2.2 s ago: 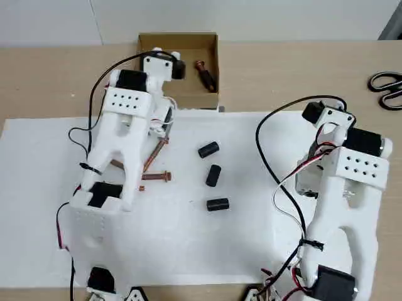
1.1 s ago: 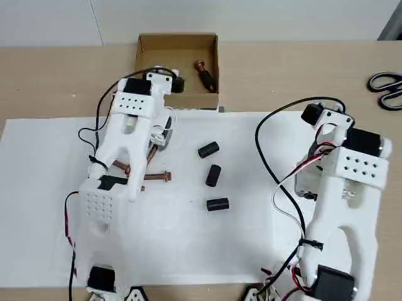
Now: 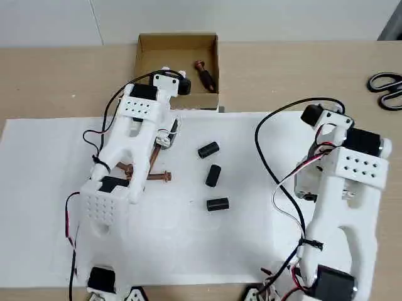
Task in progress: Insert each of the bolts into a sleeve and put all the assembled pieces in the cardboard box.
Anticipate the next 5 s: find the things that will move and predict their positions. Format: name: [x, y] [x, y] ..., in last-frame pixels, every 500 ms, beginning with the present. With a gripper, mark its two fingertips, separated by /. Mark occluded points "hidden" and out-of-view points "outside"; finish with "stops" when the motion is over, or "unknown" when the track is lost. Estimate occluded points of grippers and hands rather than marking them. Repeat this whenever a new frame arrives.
copper bolt: [155, 154] [160, 138] [161, 125] [150, 142] [138, 160] [148, 162] [158, 164] [167, 166] [170, 168] [174, 171] [173, 175]
black sleeve: [309, 194] hidden hidden hidden hidden hidden hidden [192, 193] [191, 191] [189, 195] [187, 195]
left gripper: [155, 146]/[163, 149] [158, 129]/[165, 130] [159, 114]/[168, 116] [142, 130]/[152, 129] [125, 146]/[137, 141] [135, 148]/[147, 143] [144, 151]/[157, 146] [153, 152]/[165, 147] [156, 153]/[168, 149] [161, 158]/[174, 154] [160, 164]/[173, 160]
right gripper: [303, 193]/[314, 196] [303, 182]/[315, 184] [301, 182]/[313, 184] [264, 180]/[275, 177] [227, 177]/[237, 171] [214, 185]/[224, 178] [200, 193]/[210, 186] [190, 199]/[199, 191] [189, 198]/[198, 190] [187, 201]/[196, 193] [185, 201]/[194, 193]

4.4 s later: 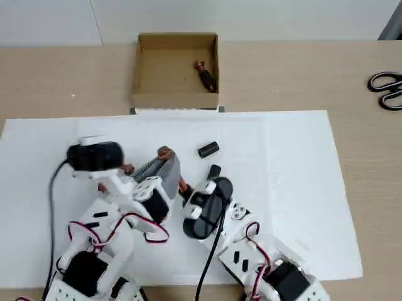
copper bolt: [174, 171] [173, 174] [172, 178] [164, 176] [163, 176] [165, 169] [160, 167] [151, 164] [151, 164] [151, 167] [151, 170]
black sleeve: [189, 194] [187, 195] [186, 196] [183, 196] [183, 196] [186, 189] [188, 187] [195, 183] [204, 179] [223, 160] [242, 141]
left gripper: [161, 157]/[174, 152] [160, 163]/[173, 159] [159, 169]/[172, 165] [150, 167]/[163, 162] [149, 167]/[162, 162] [150, 159]/[163, 154] [144, 158]/[157, 154] [134, 158]/[146, 154] [133, 157]/[145, 152] [135, 161]/[147, 156] [137, 164]/[149, 159]
right gripper: [187, 201]/[196, 193] [186, 201]/[194, 193] [184, 202]/[193, 194] [181, 203]/[190, 194] [181, 203]/[190, 194] [184, 197]/[192, 188] [186, 194]/[195, 185] [193, 189]/[202, 181] [202, 185]/[210, 177] [219, 166]/[229, 160] [236, 146]/[248, 144]

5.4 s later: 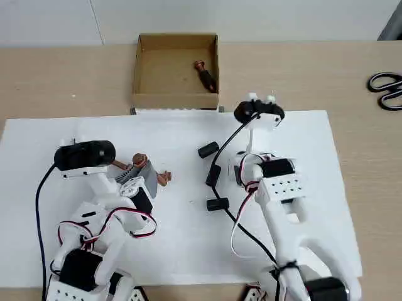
black sleeve: [242, 159] hidden hidden [245, 177] [245, 175] [246, 176] [245, 173] [245, 172] [241, 173] [239, 165] [241, 158]
right gripper: [236, 161]/[247, 159] [236, 172]/[247, 171] [236, 176]/[247, 174] [239, 177]/[250, 175] [239, 174]/[251, 172] [240, 175]/[251, 173] [239, 173]/[251, 171] [240, 171]/[251, 170] [236, 172]/[247, 170] [233, 165]/[245, 163] [236, 159]/[247, 157]

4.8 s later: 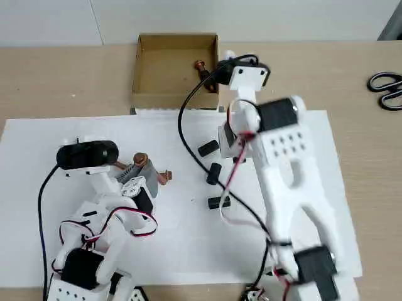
copper bolt: [151, 170] [151, 166] [159, 160] [169, 153] [179, 147] [182, 157] [185, 167] [187, 173] [183, 172] stops
black sleeve: [239, 157] [245, 159] hidden hidden hidden hidden hidden [202, 191] stops
left gripper: [138, 164]/[150, 159] [137, 160]/[149, 155] [143, 155]/[156, 150] [152, 150]/[166, 145] [161, 144]/[175, 139] [166, 153]/[179, 148] [170, 161]/[183, 157] [173, 166]/[186, 162] [169, 164]/[182, 160] [165, 161]/[178, 157] [166, 162]/[179, 158]
right gripper: [234, 157]/[245, 155] [238, 163]/[250, 161] [231, 171]/[242, 168] [220, 181]/[230, 175] [209, 191]/[218, 183] [207, 192]/[216, 185] [205, 194]/[214, 186] [201, 196]/[210, 189] [199, 197]/[208, 189] stops

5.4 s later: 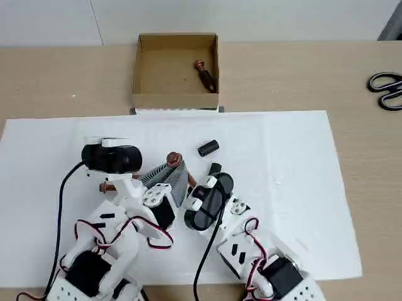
copper bolt: [184, 173] [188, 177] [191, 183] [196, 190] [202, 191] [211, 188] [228, 176] hidden hidden hidden [210, 56]
black sleeve: [197, 194] hidden hidden hidden hidden hidden hidden hidden hidden hidden [210, 59]
left gripper: [170, 164]/[183, 161] [174, 167]/[187, 164] [177, 174]/[191, 172] [181, 183]/[195, 183] [184, 181]/[200, 186] [160, 163]/[174, 165] [140, 165]/[149, 165] [133, 176]/[140, 176] [126, 181]/[132, 180] [121, 183]/[127, 182] [121, 184]/[127, 182]
right gripper: [194, 199]/[203, 192] [196, 199]/[204, 192] [196, 200]/[204, 193] [195, 201]/[204, 193] [199, 199]/[208, 191] [207, 194]/[216, 187] [225, 182]/[234, 175] [236, 154]/[246, 148] [242, 117]/[253, 112] [232, 83]/[242, 79] [205, 62]/[216, 59]

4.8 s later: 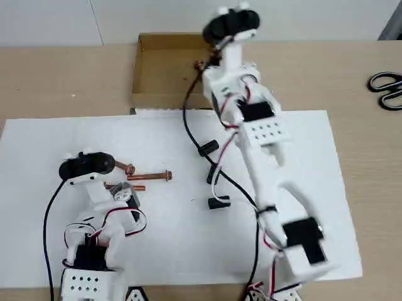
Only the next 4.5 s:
copper bolt: [215, 59] [203, 52] [201, 61] [179, 71] [143, 80] stops
black sleeve: [215, 62] [203, 55] hidden hidden [143, 82] stops
right gripper: [210, 65]/[221, 61] [198, 57]/[209, 55] [196, 66]/[207, 63] [193, 64]/[206, 60] [190, 55]/[207, 50] [193, 55]/[210, 50] [193, 62]/[209, 57] [192, 71]/[208, 66] [192, 68]/[209, 63] [199, 64]/[215, 60]

